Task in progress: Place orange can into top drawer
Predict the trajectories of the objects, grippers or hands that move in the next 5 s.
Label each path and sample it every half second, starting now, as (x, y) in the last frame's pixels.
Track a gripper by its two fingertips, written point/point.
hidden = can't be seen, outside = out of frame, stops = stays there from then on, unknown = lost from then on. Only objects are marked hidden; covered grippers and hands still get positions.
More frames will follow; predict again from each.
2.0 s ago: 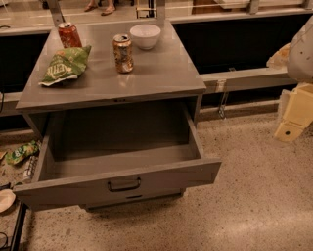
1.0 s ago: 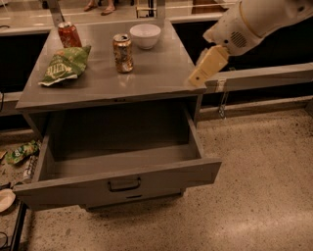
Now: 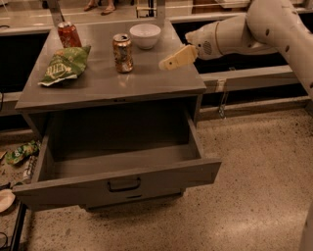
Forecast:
orange can: (123, 53) (123, 53) (123, 53) (123, 53) (123, 53) (126, 53) (136, 51) (137, 60) (137, 68) (130, 92) (121, 116)
robot gripper: (160, 67)/(186, 36) (155, 66)/(182, 37) (130, 63)/(162, 37) (111, 61)/(141, 38) (101, 57)/(129, 38) (108, 50)/(125, 38) (121, 46)/(134, 37) (121, 55)/(133, 44) (121, 64)/(133, 50) (115, 90)/(125, 73) (107, 114)/(116, 99)

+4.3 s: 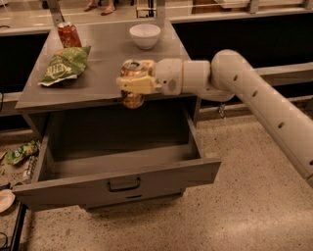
orange can: (133, 84) (124, 108) (119, 120) (115, 127) (111, 134) (108, 138) (105, 142) (103, 145) stops
robot gripper: (117, 82)/(128, 65) (109, 106)/(119, 90) (104, 120)/(113, 104) (101, 128)/(109, 111) (97, 136)/(106, 119) (96, 143)/(104, 123) (94, 149)/(102, 127) (96, 158)/(102, 126) (99, 164)/(103, 123) (98, 163)/(103, 122) (98, 160)/(105, 119)

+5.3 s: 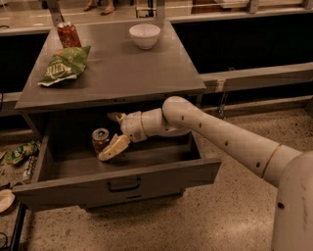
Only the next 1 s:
robot gripper: (99, 158)/(108, 115) (101, 151)/(108, 127) (111, 134)/(112, 130)

